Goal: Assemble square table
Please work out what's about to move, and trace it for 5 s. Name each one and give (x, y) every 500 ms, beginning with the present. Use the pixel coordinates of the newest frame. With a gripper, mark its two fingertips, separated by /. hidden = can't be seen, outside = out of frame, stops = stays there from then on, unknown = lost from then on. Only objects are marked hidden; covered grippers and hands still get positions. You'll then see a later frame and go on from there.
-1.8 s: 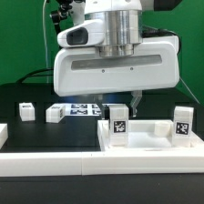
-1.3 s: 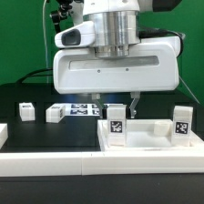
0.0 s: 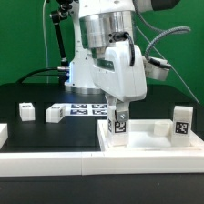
gripper: (116, 116)/(121, 120) (113, 115)/(125, 122) (106, 116)/(132, 121) (101, 118)/(137, 119) (100, 119)/(138, 118) (106, 119)/(132, 118) (109, 119)/(126, 119) (110, 118)/(124, 120) (114, 117)/(122, 121) (116, 118)/(121, 121) (111, 117)/(124, 122)

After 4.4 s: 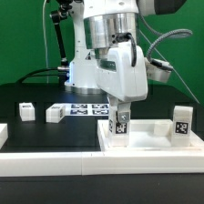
gripper: (117, 118)/(122, 121) (113, 117)/(123, 122) (105, 118)/(132, 121) (100, 119)/(136, 120) (97, 119)/(136, 118) (96, 121)/(133, 117) (105, 120)/(122, 118) (104, 119)/(122, 119) (109, 118)/(124, 119) (112, 117)/(121, 119) (113, 116)/(119, 119)

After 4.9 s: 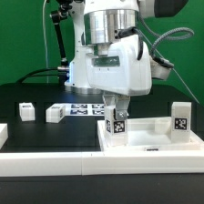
white table leg: (116, 126) (116, 127) (115, 127) (115, 127) (115, 127) (115, 127) (115, 127) (113, 127) (112, 127) (108, 126) (106, 125)
white square tabletop: (149, 135) (147, 137) (147, 137) (147, 137) (147, 137) (147, 137) (146, 137) (145, 137) (144, 137) (141, 136) (139, 136)
white table leg: (181, 123) (180, 126) (180, 127) (180, 127) (180, 127) (180, 127) (179, 127) (178, 127) (177, 127) (174, 127) (172, 127)
gripper: (113, 116)/(119, 119) (107, 116)/(125, 121) (100, 117)/(133, 119) (97, 118)/(135, 119) (96, 120)/(134, 119) (95, 121)/(131, 119) (105, 120)/(121, 119) (104, 120)/(121, 120) (105, 119)/(121, 121) (101, 118)/(117, 120) (96, 117)/(115, 121)

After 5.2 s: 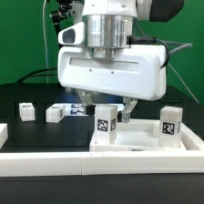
white table leg: (106, 125) (106, 125) (106, 125) (106, 125) (106, 125) (106, 125) (106, 125) (106, 125) (106, 125) (117, 127) (117, 127)
white table leg: (171, 127) (171, 127) (171, 127) (171, 127) (171, 127) (171, 127) (171, 127) (171, 127) (171, 127) (178, 124) (178, 124)
gripper: (93, 115)/(120, 121) (100, 110)/(124, 116) (106, 109)/(130, 115) (118, 108)/(135, 115) (121, 110)/(134, 117) (132, 114)/(142, 122) (132, 116)/(139, 124) (128, 121)/(135, 131) (126, 125)/(129, 128) (120, 126)/(121, 127) (119, 126)/(119, 127)

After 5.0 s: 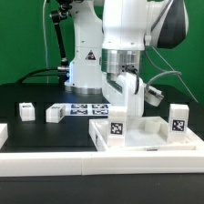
white table leg: (117, 127) (121, 127) (126, 126) (135, 124) (148, 119) (156, 115) (156, 111) (158, 108) (152, 105) (145, 104) (140, 101)
white square tabletop: (140, 135) (131, 133) (125, 132) (121, 130) (120, 128) (125, 125) (124, 122) (122, 120) (115, 119) (109, 120) (108, 120)
white table leg: (178, 124) (171, 120) (166, 116) (162, 112) (155, 106) (149, 103) (137, 99) hidden hidden hidden hidden
gripper: (119, 126)/(119, 127) (106, 126)/(107, 126) (94, 125)/(95, 125) (87, 124)/(89, 125) (84, 124)/(87, 125) (86, 124)/(89, 124) (85, 124)/(88, 124) (92, 124)/(95, 124) (91, 124)/(93, 123) (103, 128)/(105, 127) (104, 126)/(105, 126)

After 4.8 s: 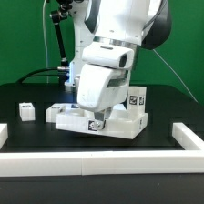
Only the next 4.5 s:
white table leg: (136, 102) (146, 99) (150, 103) (144, 104) (144, 105) (149, 106) hidden hidden hidden (163, 111)
white square tabletop: (103, 120) (115, 120) (121, 127) (120, 129) (125, 131) (134, 133) (140, 135) (147, 137) stops
white table leg: hidden (97, 95) (99, 102) (91, 103) (92, 104) (98, 107) (104, 109) (110, 111) stops
gripper: (100, 128)/(101, 127) (123, 127)/(123, 126) (129, 134)/(129, 133) (132, 137)/(132, 136) (130, 138)/(129, 137) (146, 141)/(146, 141) (148, 142)/(147, 141) (161, 144)/(160, 143) (163, 148)/(156, 139) (144, 129)/(139, 122)

